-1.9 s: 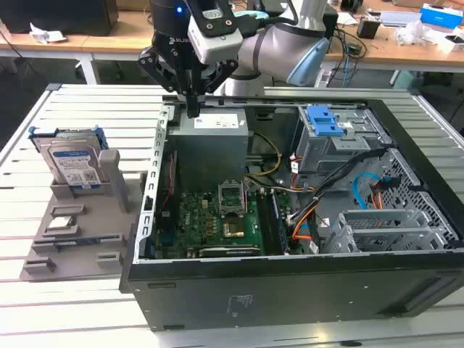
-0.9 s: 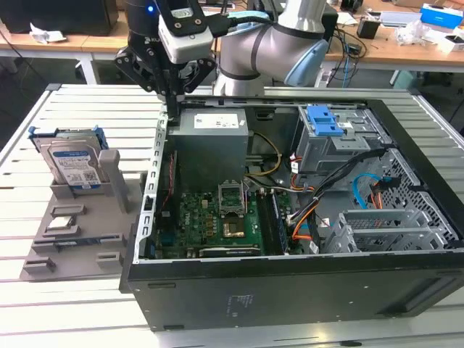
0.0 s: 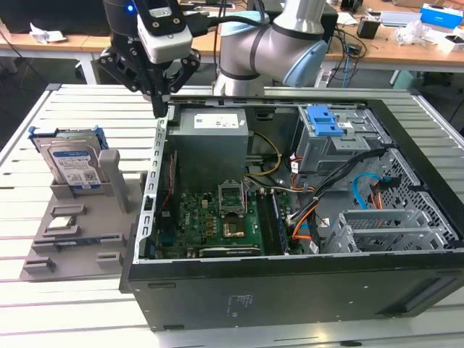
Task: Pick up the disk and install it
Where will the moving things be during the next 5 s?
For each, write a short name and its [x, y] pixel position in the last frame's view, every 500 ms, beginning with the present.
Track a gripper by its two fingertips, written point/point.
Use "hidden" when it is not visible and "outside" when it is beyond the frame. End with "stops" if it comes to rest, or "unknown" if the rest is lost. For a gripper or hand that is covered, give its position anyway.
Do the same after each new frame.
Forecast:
black two-finger gripper: [157, 117]/[163, 116] [150, 117]/[155, 116] [143, 117]/[148, 116] [136, 117]/[142, 116] [128, 117]/[134, 116] [117, 117]/[123, 116] [104, 117]/[110, 116] [95, 117]/[101, 116] [89, 117]/[95, 116] [82, 117]/[88, 116] [76, 117]/[82, 116]

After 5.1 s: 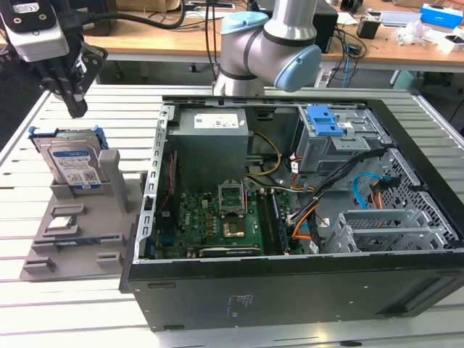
black two-finger gripper: [75, 117]/[80, 116] [68, 117]/[74, 116] [62, 117]/[68, 116] [56, 117]/[61, 116] [49, 116]/[55, 116] [42, 116]/[48, 115] [35, 116]/[41, 115] [31, 116]/[37, 115] [27, 116]/[33, 115] stops

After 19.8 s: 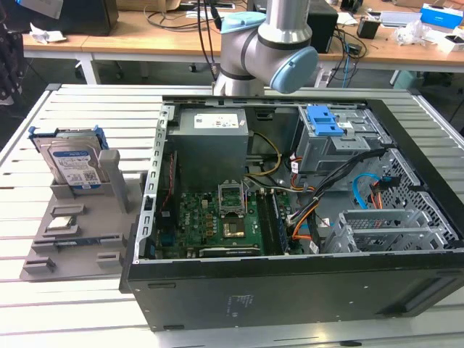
black two-finger gripper: [20, 117]/[24, 114] [19, 119]/[25, 112] [17, 121]/[26, 110] [15, 123]/[27, 108] [14, 125]/[28, 107] [17, 120]/[31, 102] [21, 117]/[34, 99] [24, 114]/[36, 96] [26, 112]/[39, 94] [28, 113]/[40, 96] [30, 115]/[42, 98]

